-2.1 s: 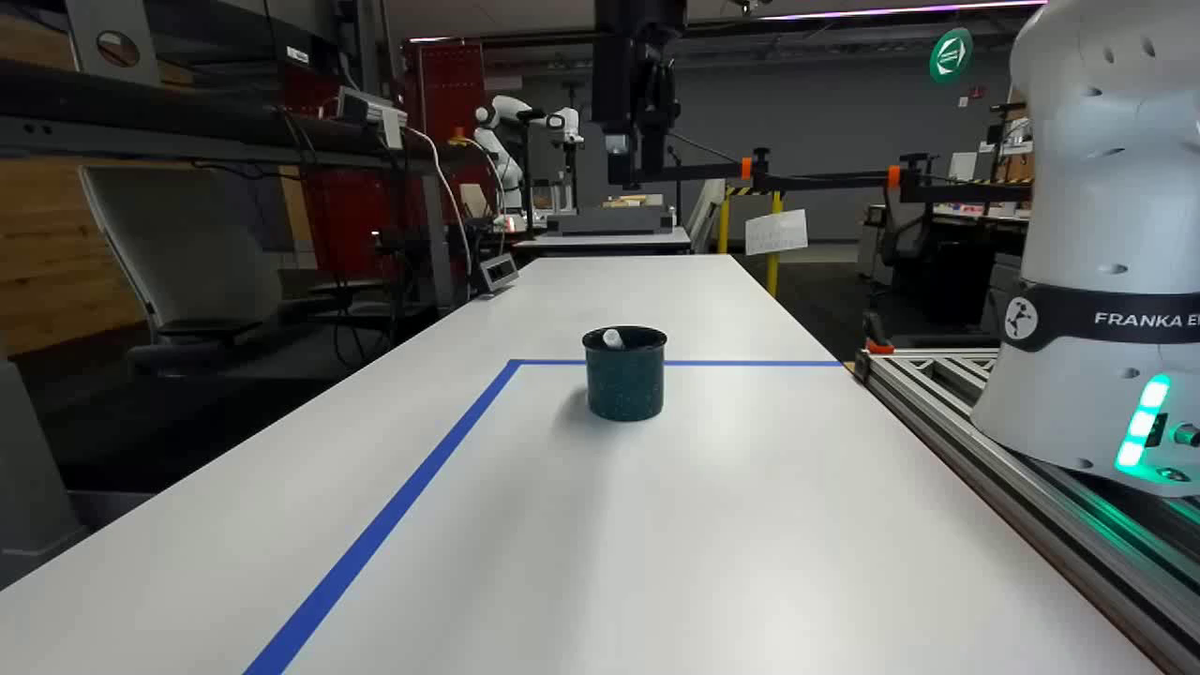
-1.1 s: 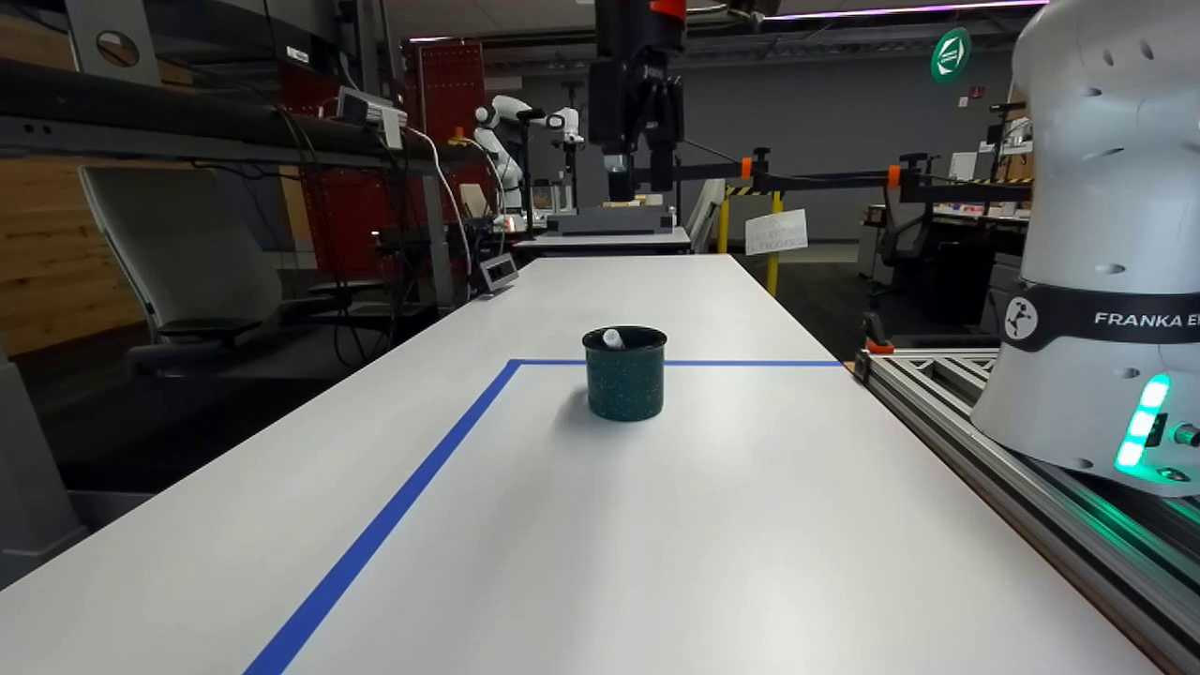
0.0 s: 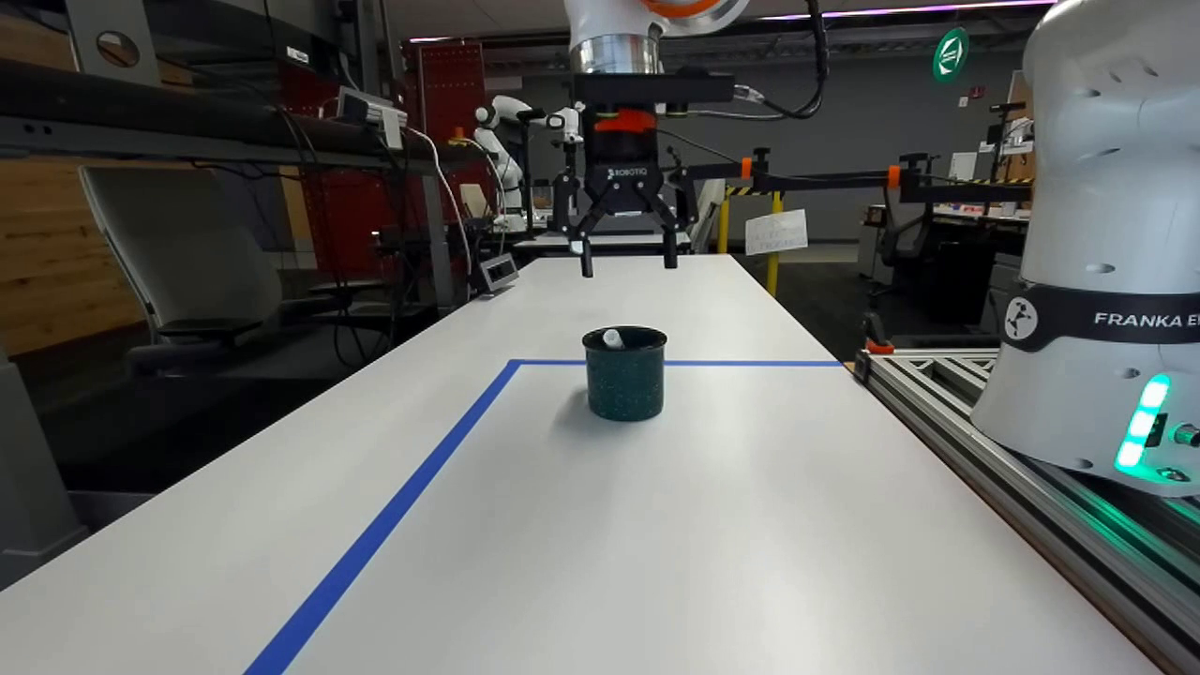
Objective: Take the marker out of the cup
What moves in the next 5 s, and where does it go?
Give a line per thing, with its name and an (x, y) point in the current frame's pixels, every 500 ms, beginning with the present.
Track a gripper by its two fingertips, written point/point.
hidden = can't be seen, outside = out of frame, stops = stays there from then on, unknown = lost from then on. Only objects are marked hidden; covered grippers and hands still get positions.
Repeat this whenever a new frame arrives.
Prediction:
gripper: (668, 269)/(593, 278) (649, 286)/(573, 290) (643, 297)/(571, 299) (655, 304)/(583, 307) (661, 309)/(590, 311) (666, 320)/(598, 324) (639, 331)/(606, 332) (639, 340)/(601, 340) (635, 352)/(605, 352) (624, 358)/(603, 357) (628, 354)/(614, 355)

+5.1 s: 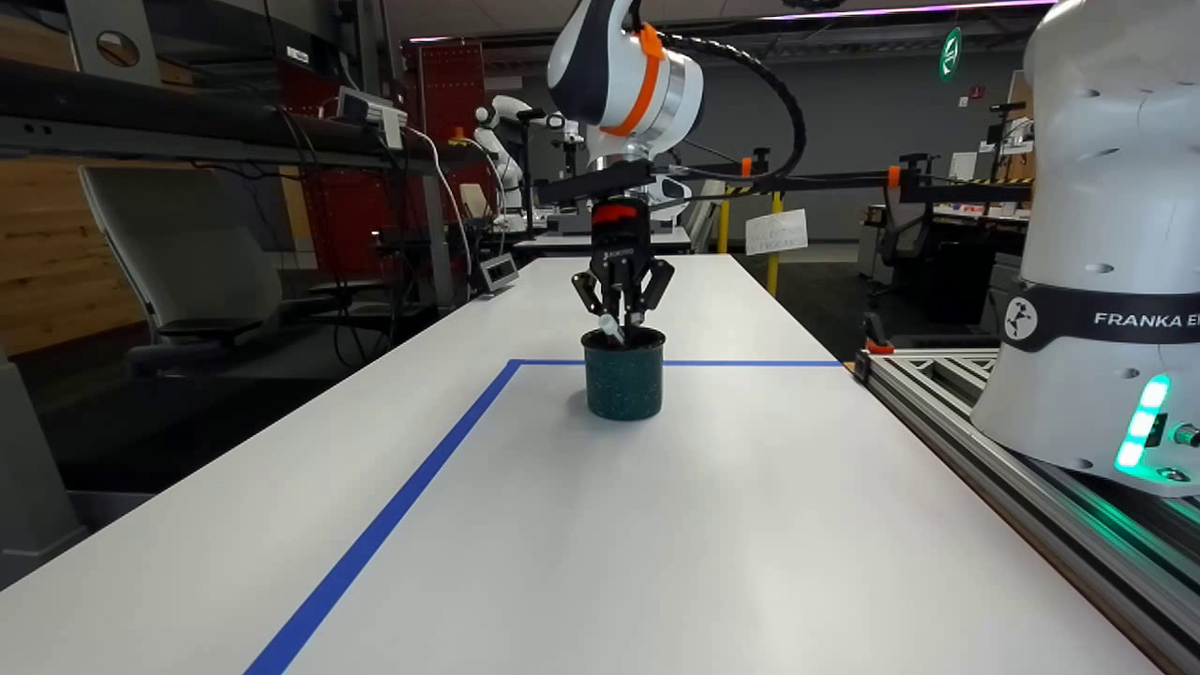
white marker with orange cap: (621, 352) (622, 318) (623, 283) (632, 322) (644, 357) (656, 390) (667, 419) (669, 429) (668, 431) stops
gripper: (631, 346)/(617, 347) (623, 286)/(608, 288) (634, 286)/(617, 287) (646, 329)/(629, 328) (633, 349)/(619, 348) (663, 399)/(653, 399) (678, 420)/(672, 422) (696, 425)/(676, 433) (691, 424)/(655, 439) (657, 416)/(621, 438) (636, 402)/(603, 431)

